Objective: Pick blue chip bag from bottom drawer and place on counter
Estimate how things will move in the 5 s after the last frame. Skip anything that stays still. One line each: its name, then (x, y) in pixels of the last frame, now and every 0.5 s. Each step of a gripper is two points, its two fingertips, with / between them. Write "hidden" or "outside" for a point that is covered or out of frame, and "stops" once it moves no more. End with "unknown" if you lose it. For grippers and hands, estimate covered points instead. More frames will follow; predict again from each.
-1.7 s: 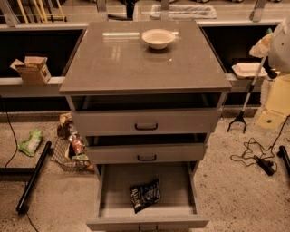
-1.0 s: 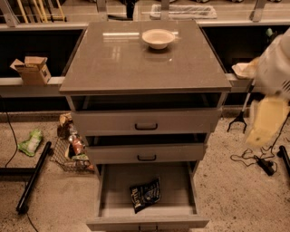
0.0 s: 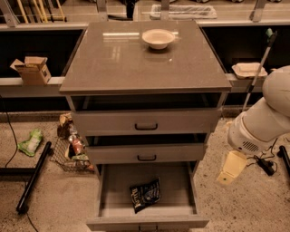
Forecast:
robot gripper with yellow fingers: (222, 183)/(227, 125) (207, 195)/(211, 143) (193, 207)/(195, 161) (181, 215)/(183, 173) (177, 213)/(178, 172) (172, 211)/(173, 172) (167, 211)/(167, 173) (164, 212)/(163, 174) (161, 210)/(158, 174) (158, 207)/(151, 173) (155, 205)/(147, 172)

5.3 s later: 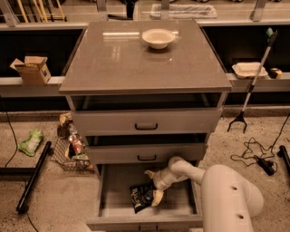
blue chip bag: (145, 195) (145, 195) (148, 194) (154, 192) (160, 191) (161, 188) (159, 184) (161, 169) (161, 164) (169, 137) (174, 117)
robot gripper with yellow fingers: (154, 205)/(145, 172) (150, 200)/(145, 181) (153, 197)/(149, 184) (158, 195)/(155, 185) (163, 192)/(162, 185) (163, 190)/(161, 183) (162, 186)/(160, 179) (164, 170)/(161, 163) (164, 165)/(161, 157) (172, 140)/(169, 131) (177, 122)/(174, 112)

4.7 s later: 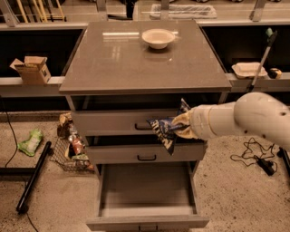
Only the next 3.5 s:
blue chip bag: (172, 127) (174, 111) (172, 92) (167, 70) (163, 49) (161, 48) (159, 49) (158, 52)
robot gripper with yellow fingers: (175, 132)/(172, 123) (178, 117)/(175, 106) (175, 96)/(172, 86) (171, 73)/(168, 64) (166, 50)/(163, 41) (164, 49)/(162, 39) (163, 53)/(160, 36) (165, 64)/(159, 27)

